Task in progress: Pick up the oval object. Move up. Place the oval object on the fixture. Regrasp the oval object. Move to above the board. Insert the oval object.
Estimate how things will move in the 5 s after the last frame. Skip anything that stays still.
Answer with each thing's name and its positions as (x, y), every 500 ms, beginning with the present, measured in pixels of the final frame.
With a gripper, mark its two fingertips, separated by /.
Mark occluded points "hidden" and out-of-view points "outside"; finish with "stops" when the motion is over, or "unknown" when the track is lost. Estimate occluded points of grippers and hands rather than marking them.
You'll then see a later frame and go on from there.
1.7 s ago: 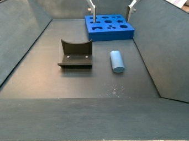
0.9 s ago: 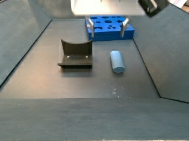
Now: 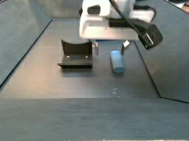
light blue oval peg: (117, 62) (117, 62) (117, 62) (117, 62) (117, 62) (118, 62) (119, 61) (120, 57) (121, 49) (123, 38) (122, 26)
gripper: (98, 53)/(120, 54) (105, 63)/(127, 63) (107, 68)/(128, 68) (106, 68)/(128, 68) (108, 68)/(129, 68) (114, 68)/(124, 68) (114, 68)/(124, 68) (114, 65)/(124, 65) (116, 56)/(126, 56) (118, 45)/(129, 45) (121, 30)/(133, 30)

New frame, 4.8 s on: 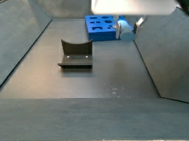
light blue oval peg: (125, 30) (116, 19) (107, 9) (99, 1) (92, 5) (86, 13) (79, 23) (76, 38) (76, 48) (76, 50) (76, 51)
gripper: (120, 36)/(132, 36) (117, 20)/(130, 20) (101, 6)/(112, 7) (93, 3)/(104, 4) (86, 6)/(98, 8) (77, 18)/(89, 18) (69, 21)/(81, 20) (71, 43)/(82, 43) (71, 58)/(81, 58) (63, 52)/(85, 52) (60, 37)/(84, 37)

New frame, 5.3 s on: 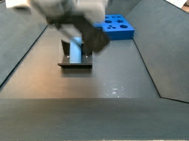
gripper: (60, 26)/(84, 26) (62, 4)/(87, 3) (62, 5)/(87, 3) (62, 6)/(87, 4) (62, 5)/(88, 4) (62, 4)/(89, 3) (62, 4)/(89, 2) (64, 19)/(89, 17) (67, 35)/(90, 34) (68, 47)/(89, 46) (67, 48)/(88, 47)

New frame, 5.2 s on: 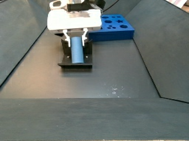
light blue oval peg: (77, 50) (73, 37) (69, 22) hidden hidden hidden hidden hidden hidden hidden hidden
gripper: (73, 48)/(82, 47) (69, 34)/(79, 34) (65, 19)/(76, 18) outside outside outside outside outside outside outside outside

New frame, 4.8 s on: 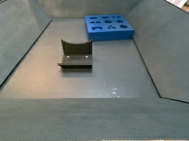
light blue oval peg: hidden hidden hidden hidden (108, 0) (107, 1) (106, 3) (106, 4) (107, 6) (108, 7) (108, 8)
gripper: outside outside outside outside outside outside (101, 0)/(108, 0) (103, 2)/(109, 2) (103, 4)/(110, 4) (104, 5)/(111, 5) (104, 6)/(111, 6)

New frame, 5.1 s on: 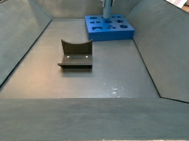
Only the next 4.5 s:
light blue oval peg: (108, 8) (108, 9) (107, 9) (107, 10) (106, 12) (106, 14) (108, 16) (108, 17) (109, 17) (109, 18)
gripper: (104, 6)/(111, 6) (103, 6)/(109, 6) (104, 7)/(110, 7) (104, 8)/(111, 8) (103, 8)/(110, 8) (103, 12)/(109, 12) (105, 14)/(111, 14) (106, 14)/(112, 13) (106, 15)/(112, 14) (106, 16)/(112, 16)

